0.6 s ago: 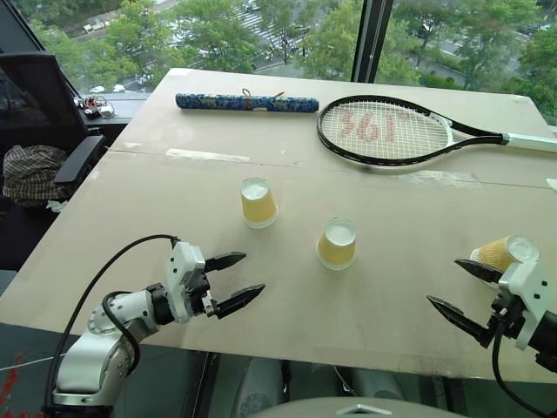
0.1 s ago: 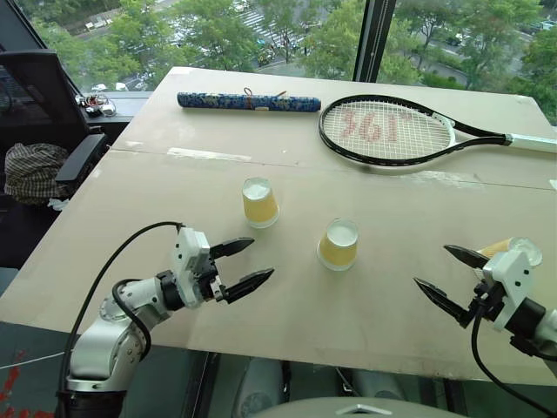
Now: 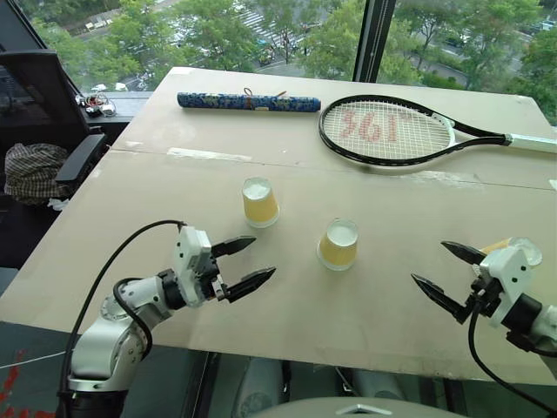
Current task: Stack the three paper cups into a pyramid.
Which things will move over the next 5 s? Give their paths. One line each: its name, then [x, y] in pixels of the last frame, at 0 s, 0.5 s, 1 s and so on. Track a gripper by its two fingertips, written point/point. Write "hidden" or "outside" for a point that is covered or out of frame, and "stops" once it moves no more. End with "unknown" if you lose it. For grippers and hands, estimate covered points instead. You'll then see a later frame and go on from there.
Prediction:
yellow paper cup: [337, 244] [337, 244] [337, 244] [339, 236] [343, 222] [343, 222] [343, 222] [343, 222] [342, 222] [336, 220] [332, 219]
yellow paper cup: [507, 262] [507, 262] [507, 262] [507, 262] [507, 262] [507, 262] [508, 263] [488, 255] [401, 224] [376, 230] [371, 234]
left gripper: [257, 238]/[277, 268] [256, 245]/[275, 279] [256, 252]/[274, 290] [257, 251]/[275, 290] [259, 245]/[277, 284] [268, 244]/[284, 284] [279, 244]/[291, 285] [285, 244]/[295, 287] [270, 247]/[283, 289] [251, 251]/[269, 290] [234, 228]/[258, 258]
right gripper: [440, 242]/[411, 274] [399, 229]/[374, 263] [358, 217]/[336, 251] [349, 213]/[331, 244] [351, 205]/[334, 233] [404, 214]/[383, 238] [471, 229]/[446, 241] [503, 231]/[475, 237] [411, 197]/[385, 218] [377, 204]/[359, 228] [366, 204]/[350, 231]

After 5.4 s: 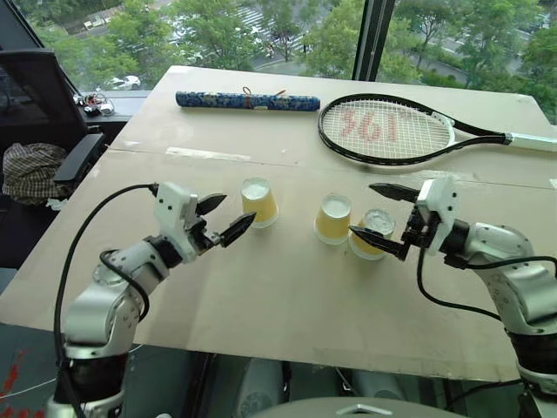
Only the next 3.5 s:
yellow paper cup: [259, 203] [261, 200] [294, 157] [369, 176] [370, 189] [372, 193] [374, 197] [376, 200]
left gripper: [227, 195]/[257, 212] [252, 191]/[268, 206] [283, 150]/[298, 162] [362, 165]/[372, 181] [364, 179]/[372, 195] [326, 200]/[338, 220] [287, 221]/[303, 244] [239, 254]/[260, 278]
right gripper: [368, 185]/[348, 226] [372, 206]/[356, 254] [414, 217]/[396, 264] [447, 227]/[423, 272] [453, 230]/[426, 274] [456, 236]/[429, 277] [459, 243]/[432, 280] [470, 263]/[442, 295]

